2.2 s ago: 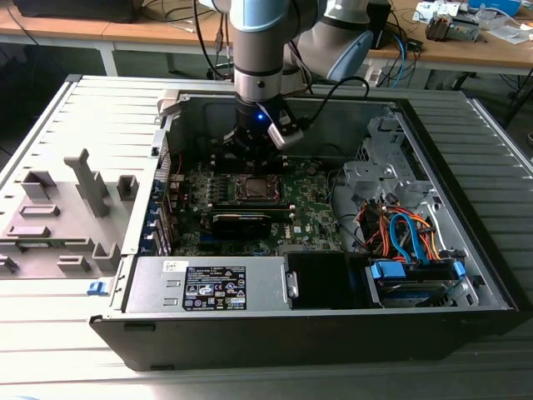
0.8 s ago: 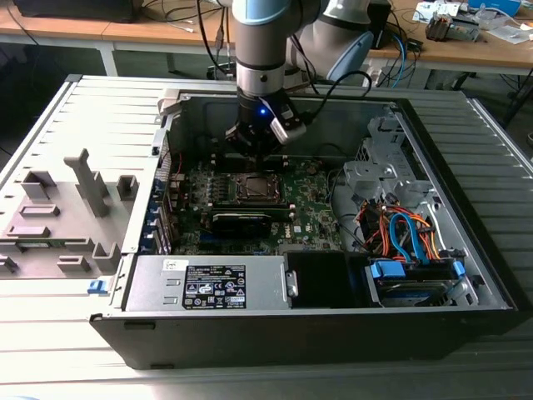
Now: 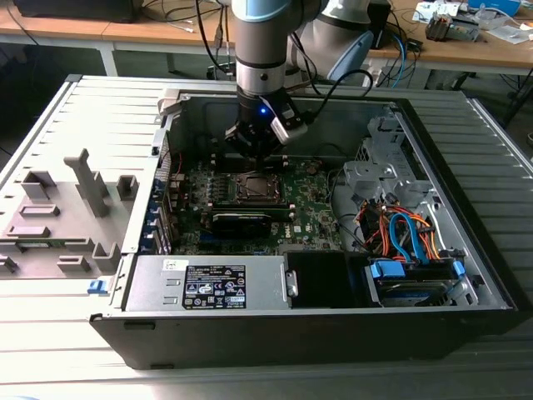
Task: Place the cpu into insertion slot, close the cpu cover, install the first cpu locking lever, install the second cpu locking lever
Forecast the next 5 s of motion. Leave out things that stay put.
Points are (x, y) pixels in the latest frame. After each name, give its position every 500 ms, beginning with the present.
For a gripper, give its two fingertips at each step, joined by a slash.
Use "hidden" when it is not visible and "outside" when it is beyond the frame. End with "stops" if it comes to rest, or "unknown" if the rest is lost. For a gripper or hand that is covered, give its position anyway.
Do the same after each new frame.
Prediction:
gripper: (260, 170)/(260, 170) (260, 174)/(260, 174) (259, 175)/(259, 175) (260, 171)/(259, 171) (257, 164)/(257, 164) (252, 162)/(252, 162) (252, 164)/(251, 164) stops

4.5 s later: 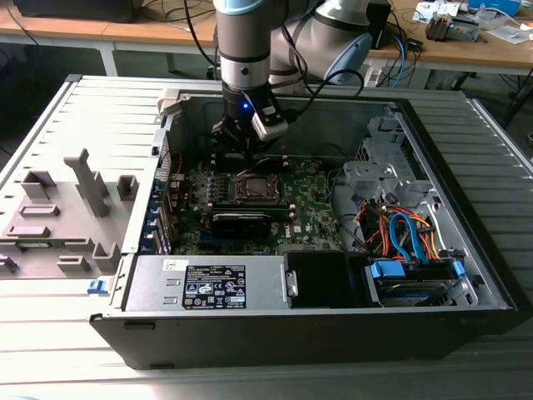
gripper: (249, 167)/(249, 167) (249, 167)/(249, 167) (249, 167)/(248, 167) (252, 168)/(252, 168) (256, 169)/(256, 169) (258, 170)/(258, 170) (259, 170)/(258, 170) (260, 170)/(260, 170) (263, 170)/(263, 170) stops

